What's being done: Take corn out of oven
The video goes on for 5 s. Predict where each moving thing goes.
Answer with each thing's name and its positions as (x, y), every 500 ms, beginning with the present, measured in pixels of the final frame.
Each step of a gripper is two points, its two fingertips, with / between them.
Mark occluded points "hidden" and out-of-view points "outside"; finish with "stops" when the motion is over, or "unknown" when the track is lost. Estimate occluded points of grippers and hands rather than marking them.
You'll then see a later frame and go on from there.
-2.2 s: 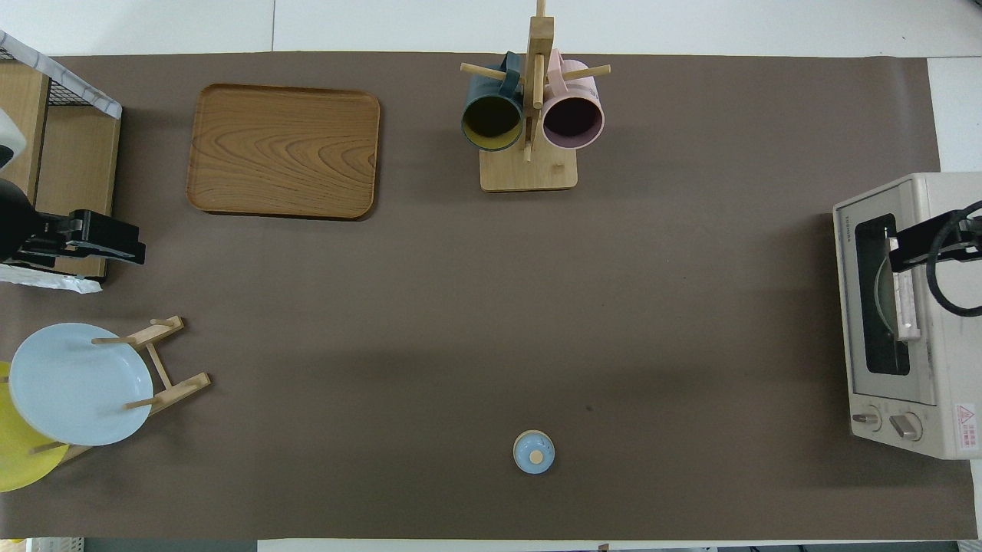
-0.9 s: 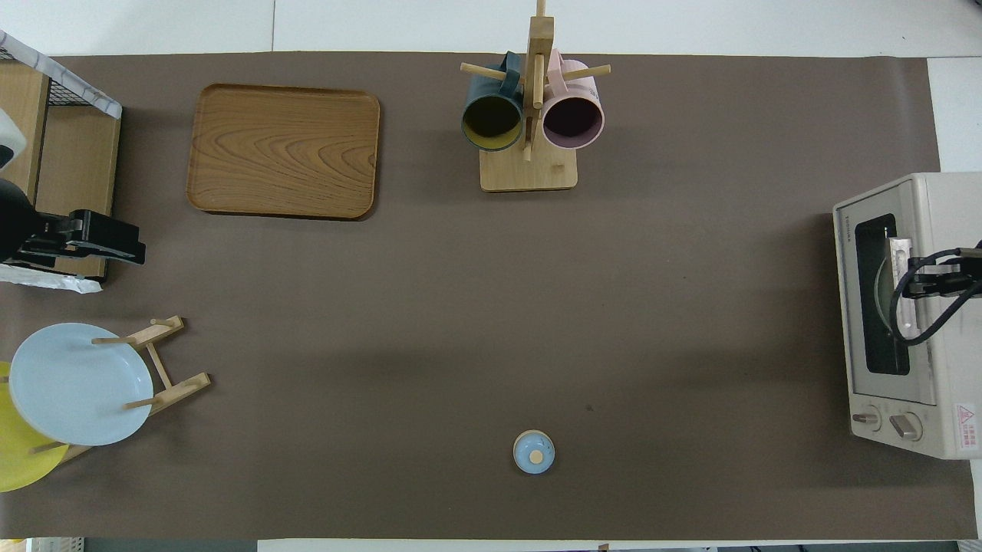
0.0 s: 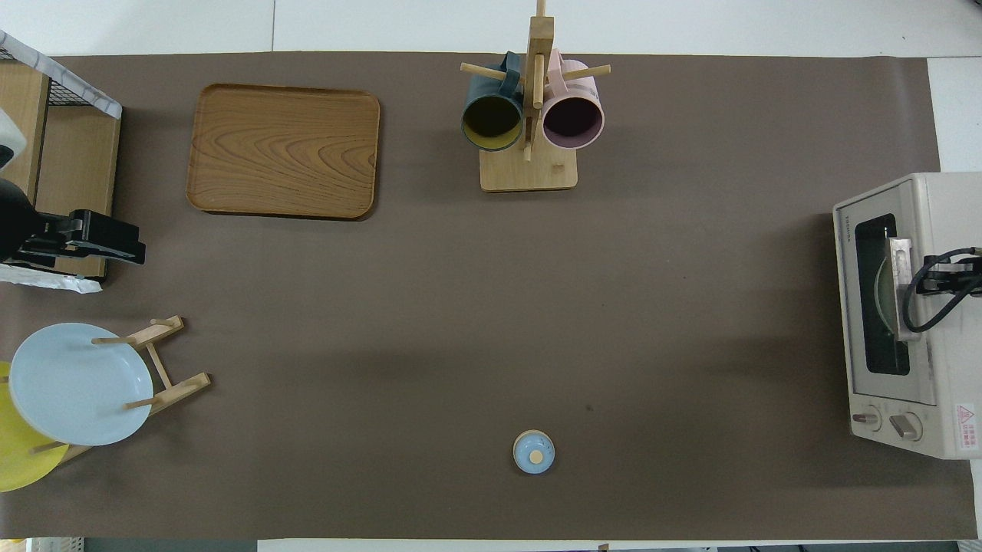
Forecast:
toaster oven door: (885, 291) (885, 291) (882, 292) (852, 294) (820, 297) (804, 298) (797, 299) stops
robot's right gripper: (921, 286)/(920, 286) (914, 285)/(913, 285) (904, 284)/(904, 284) (845, 278)/(845, 278) (774, 268)/(773, 268) (738, 271)/(738, 271) (733, 270)/(732, 270) (720, 252)/(719, 252) (808, 253)/(784, 251) (834, 279)/(816, 276) (827, 281)/(809, 278)

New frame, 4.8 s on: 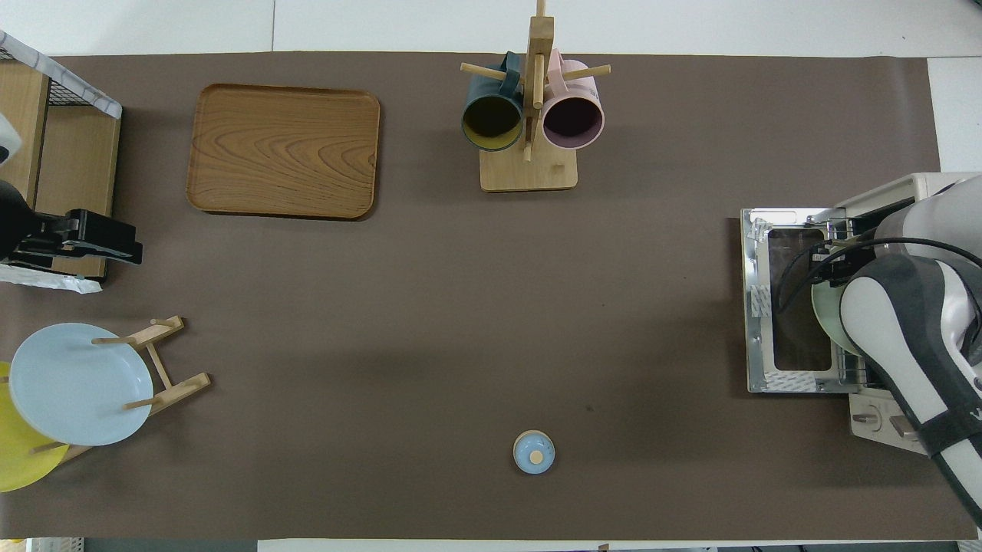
pale green plate: (872, 302) (872, 302) (871, 301) (858, 290) hidden hidden (547, 289) (539, 293) stops
yellow corn cob: hidden hidden hidden (856, 288) hidden hidden (562, 290) (530, 296) (544, 296) stops
robot's left gripper: (131, 252)/(44, 257) (131, 252)/(44, 257) (131, 252)/(44, 257) (131, 252)/(45, 257) (131, 252)/(44, 256) (132, 252)/(46, 256) (136, 250)/(50, 255) (177, 257)/(94, 259) (378, 291)/(305, 297) (525, 317)/(464, 318) (562, 289)/(505, 287)
robot's right gripper: (830, 280)/(812, 278) (815, 285)/(795, 282) (806, 288)/(796, 287) (791, 287)/(789, 287) (657, 272)/(655, 272) (530, 278)/(528, 278) (493, 275)/(488, 274) (607, 242)/(581, 237) (686, 287)/(675, 285) (743, 291)/(733, 290) (728, 299)/(727, 299)

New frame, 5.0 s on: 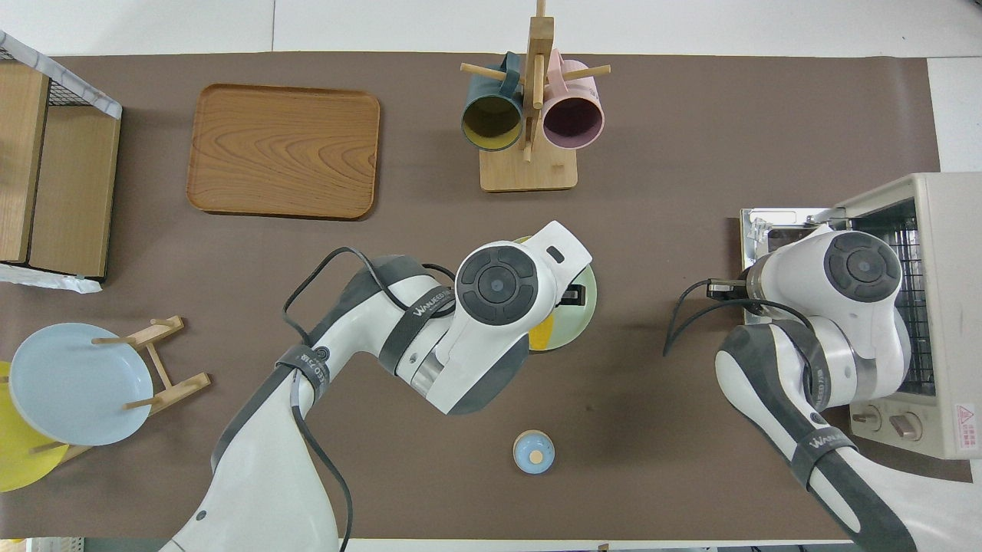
toaster oven door: (796, 299) (797, 299) (826, 296) (885, 291) stops
yellow corn cob: (542, 294) (542, 294) (540, 294) (512, 283) (418, 242) (336, 200) (290, 160) (285, 149) stops
robot's left gripper: (561, 291)/(504, 289) (562, 283)/(508, 275) (561, 289)/(511, 281) (527, 267)/(494, 265) (421, 213)/(385, 216) (325, 172)/(293, 175) (294, 140)/(264, 143) (298, 138)/(261, 140) (270, 126)/(213, 128) (158, 186)/(79, 188) (92, 297)/(2, 302)
robot's right gripper: (729, 298)/(728, 298) (732, 301)/(732, 301) (781, 295)/(781, 295) (913, 292)/(913, 292) (936, 289)/(935, 289) (941, 290)/(929, 291) (952, 294)/(876, 299) (931, 266)/(848, 276) (950, 259)/(865, 268) stops

